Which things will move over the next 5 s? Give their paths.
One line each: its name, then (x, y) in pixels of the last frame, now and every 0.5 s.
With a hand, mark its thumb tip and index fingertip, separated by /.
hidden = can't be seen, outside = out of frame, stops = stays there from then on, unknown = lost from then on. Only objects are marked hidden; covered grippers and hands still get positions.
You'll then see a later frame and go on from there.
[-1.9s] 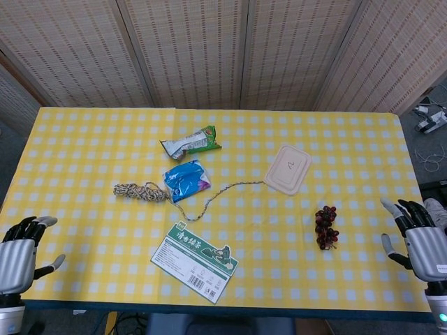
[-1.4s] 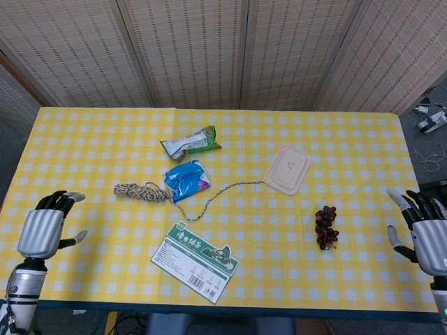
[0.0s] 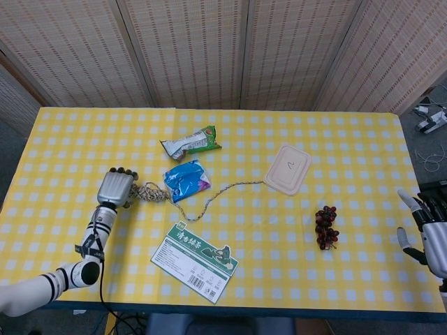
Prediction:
coiled speckled rope: (158, 193) (158, 193) (158, 191) (159, 187) (155, 186) (151, 182) (145, 175) (142, 180) (140, 185) (140, 189) (138, 191)
left hand: (132, 202)/(137, 178) (134, 200)/(138, 179) (138, 199)/(139, 181) (142, 198)/(140, 184) (139, 196)/(136, 183) (133, 190)/(131, 177) (129, 183)/(125, 169) (128, 189)/(123, 173) (125, 194)/(121, 178) (126, 198)/(122, 182) (124, 201)/(120, 185)
right hand: (400, 228)/(399, 191) (403, 229)/(401, 191) (404, 230)/(404, 192) (406, 230)/(405, 192) (405, 229)/(404, 191) (397, 225)/(393, 191) (362, 214)/(352, 190) (310, 200)/(299, 185) (271, 190)/(263, 180) (256, 189)/(248, 178) (252, 187)/(246, 178)

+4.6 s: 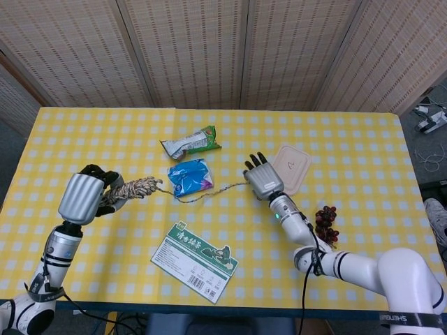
coiled speckled rope: (140, 191) (138, 191) (136, 192) (135, 193) (134, 193) (131, 190) (124, 178) (125, 159) (151, 160) (174, 173) (192, 183)
left hand: (126, 200)/(122, 184) (123, 201)/(119, 185) (121, 202)/(117, 186) (121, 203)/(116, 187) (120, 204)/(115, 188) (117, 201)/(113, 185) (110, 188)/(105, 172) (115, 170)/(107, 155) (141, 171)/(134, 156) (167, 183)/(160, 167) (187, 192)/(180, 176)
right hand: (253, 188)/(246, 178) (251, 187)/(246, 178) (250, 186)/(246, 179) (250, 186)/(248, 181) (251, 186)/(249, 182) (251, 185)/(249, 181) (250, 182)/(246, 178) (232, 194)/(226, 187) (199, 187)/(195, 180) (189, 172)/(185, 164) (190, 158)/(186, 149)

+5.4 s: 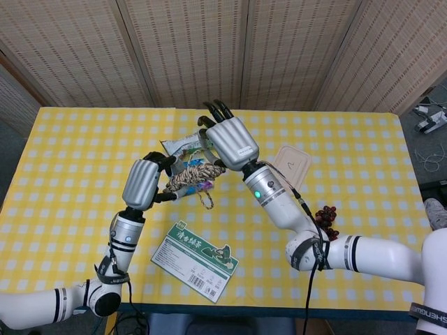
coiled speckled rope: (196, 177) (171, 158) (160, 142) (143, 131) (133, 128) (140, 142) (157, 164) (177, 185) (192, 197) (196, 194) (192, 182)
left hand: (187, 188)/(182, 170) (162, 177)/(157, 155) (153, 165)/(143, 142) (137, 153)/(127, 129) (126, 145)/(116, 125) (131, 153)/(122, 136) (149, 173)/(144, 157) (170, 192)/(166, 177) (185, 205)/(182, 189) (188, 206)/(184, 187) (182, 198)/(176, 176)
right hand: (206, 152)/(203, 143) (220, 151)/(218, 144) (221, 167)/(219, 160) (225, 181)/(221, 174) (224, 195)/(219, 188) (208, 204)/(202, 197) (184, 200)/(179, 192) (179, 189)/(174, 181) (185, 179)/(180, 169) (195, 171)/(191, 161) (203, 168)/(200, 159)

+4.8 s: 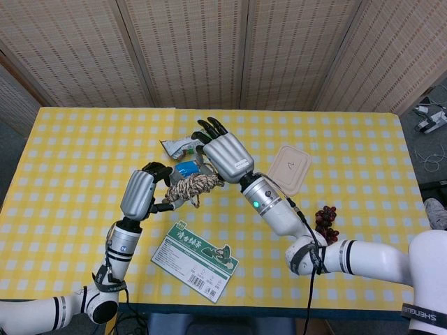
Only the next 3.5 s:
coiled speckled rope: (193, 186) (189, 176) (178, 162) (167, 152) (163, 160) (161, 167) (156, 166) (152, 163)
left hand: (184, 200)/(178, 180) (180, 193)/(174, 171) (170, 181)/(164, 159) (159, 172)/(152, 151) (155, 175)/(149, 156) (153, 180)/(148, 162) (148, 179)/(143, 160) (143, 176)/(138, 157)
right hand: (201, 167)/(198, 158) (206, 170)/(203, 160) (208, 175)/(205, 166) (212, 182)/(205, 166) (230, 179)/(216, 143) (264, 173)/(249, 127) (308, 188)/(300, 144) (343, 206)/(343, 164)

